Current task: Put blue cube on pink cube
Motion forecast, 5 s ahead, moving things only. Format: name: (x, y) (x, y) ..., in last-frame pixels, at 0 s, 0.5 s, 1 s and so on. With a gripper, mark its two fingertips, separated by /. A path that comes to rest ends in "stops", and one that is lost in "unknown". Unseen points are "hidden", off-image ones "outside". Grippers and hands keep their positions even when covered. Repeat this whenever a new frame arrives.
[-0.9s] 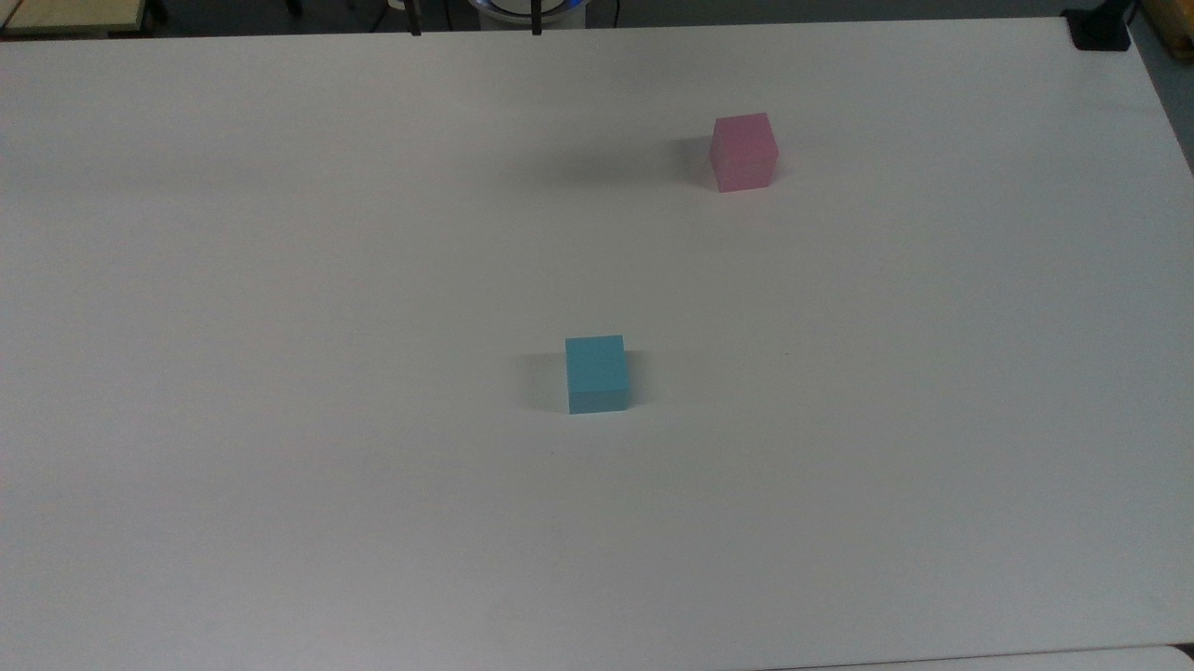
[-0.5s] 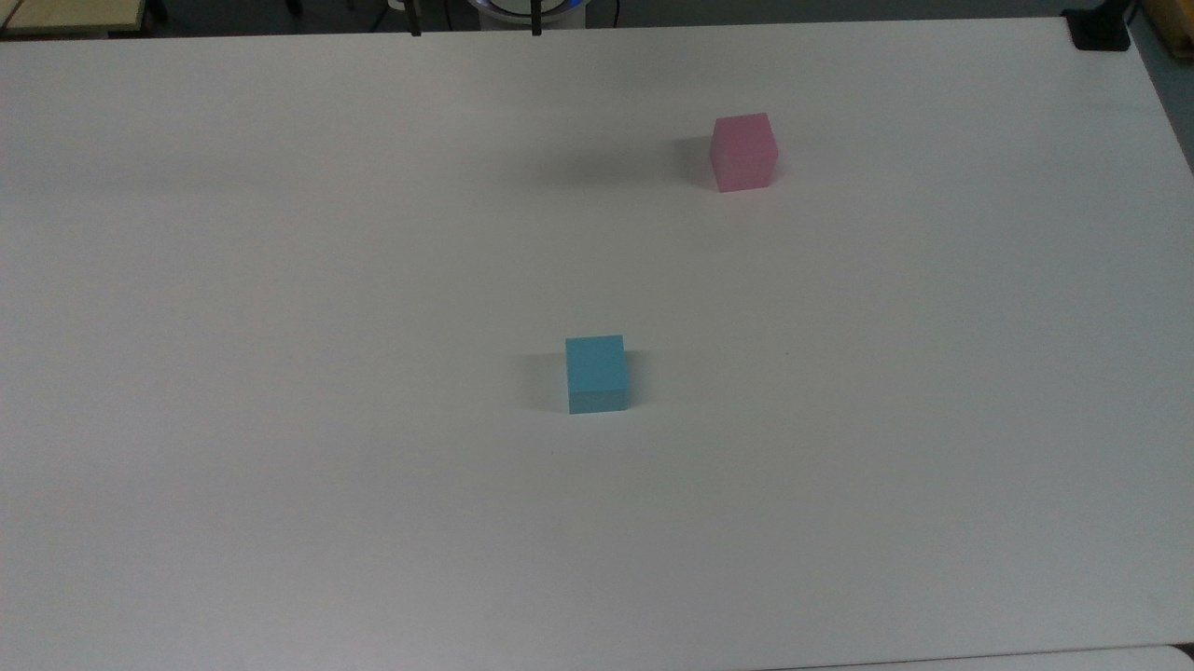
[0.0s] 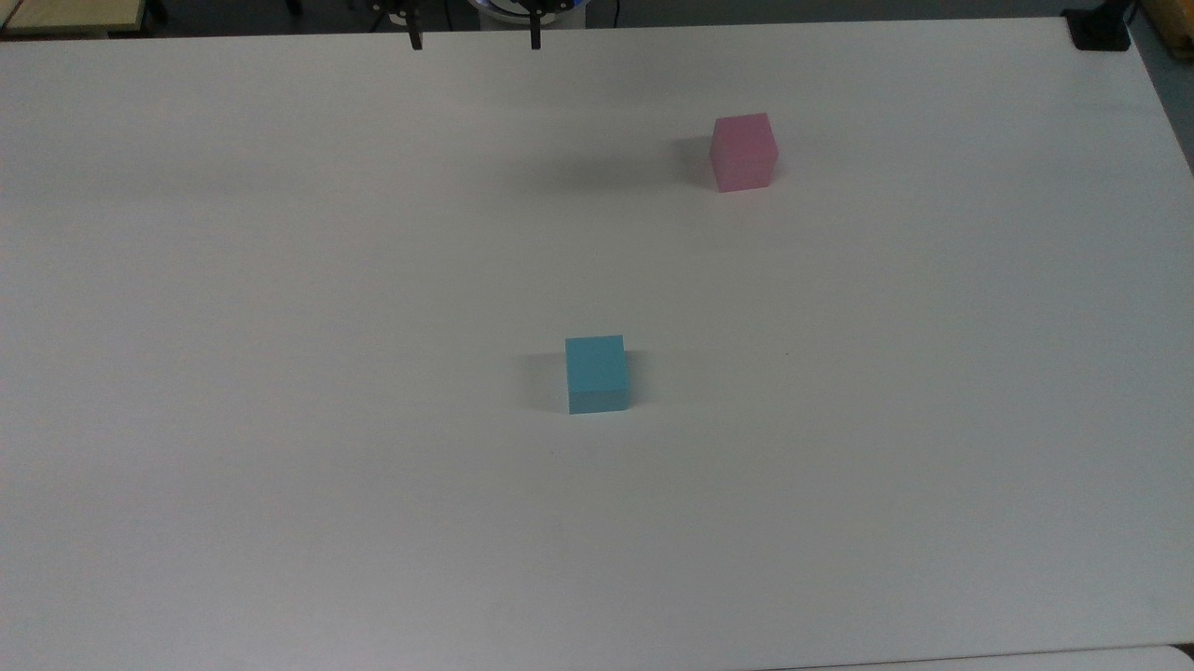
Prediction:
blue cube: (597, 375) (597, 375) (597, 375) (597, 375) (597, 375) (604, 376) (609, 339) (609, 255) (626, 213) (719, 139) (777, 83)
gripper: (420, 49)/(528, 47) (442, 120)/(545, 117) (542, 266)/(636, 260) (551, 352)/(638, 346) (570, 388)/(654, 382) (584, 395)/(636, 392) (585, 369)/(641, 366) (574, 249)/(638, 246) (584, 228)/(649, 227) (698, 140)/(758, 136) (755, 92)/(808, 89)

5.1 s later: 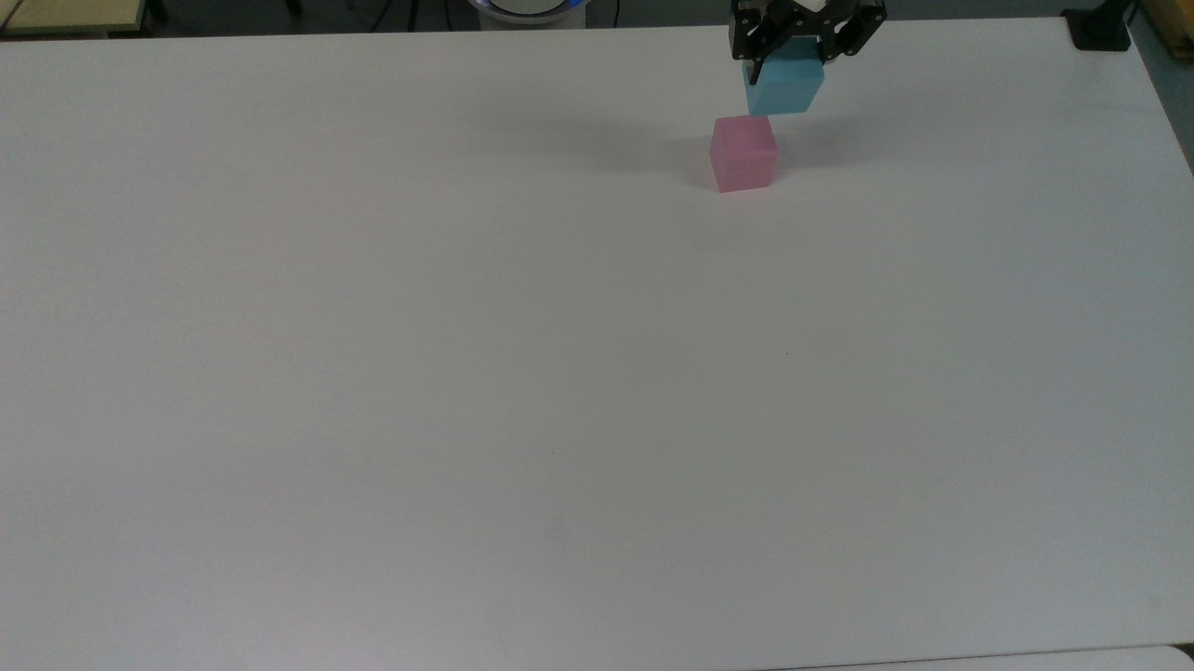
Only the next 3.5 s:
blue cube: (784, 73) (767, 84) (765, 93) (757, 107) (758, 119) stops
gripper: (757, 85)/(809, 82) (745, 95)/(792, 92) (743, 108)/(791, 105) (736, 120)/(783, 117) (728, 127)/(792, 123) (725, 120)/(801, 116) (732, 19)/(823, 20) (585, 7)/(688, 9)

